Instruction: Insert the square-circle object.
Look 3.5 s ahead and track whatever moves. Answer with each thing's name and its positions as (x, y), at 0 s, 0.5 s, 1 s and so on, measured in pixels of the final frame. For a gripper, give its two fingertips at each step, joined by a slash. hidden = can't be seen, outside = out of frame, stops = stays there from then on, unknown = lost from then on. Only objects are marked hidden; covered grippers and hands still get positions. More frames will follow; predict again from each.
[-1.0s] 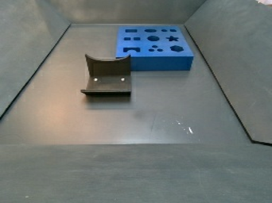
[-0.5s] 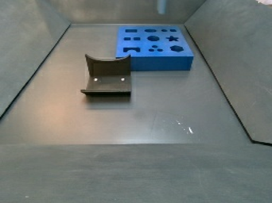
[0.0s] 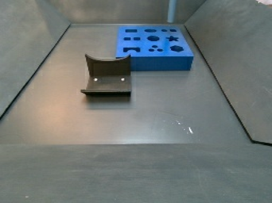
light blue square-circle peg: (172, 8) (172, 8) (172, 9) (172, 10) (172, 12) (173, 13) (172, 15) (173, 18)
robot gripper: outside outside outside outside outside (175, 1)/(174, 0) (173, 9)/(173, 7) (173, 14)/(173, 12)

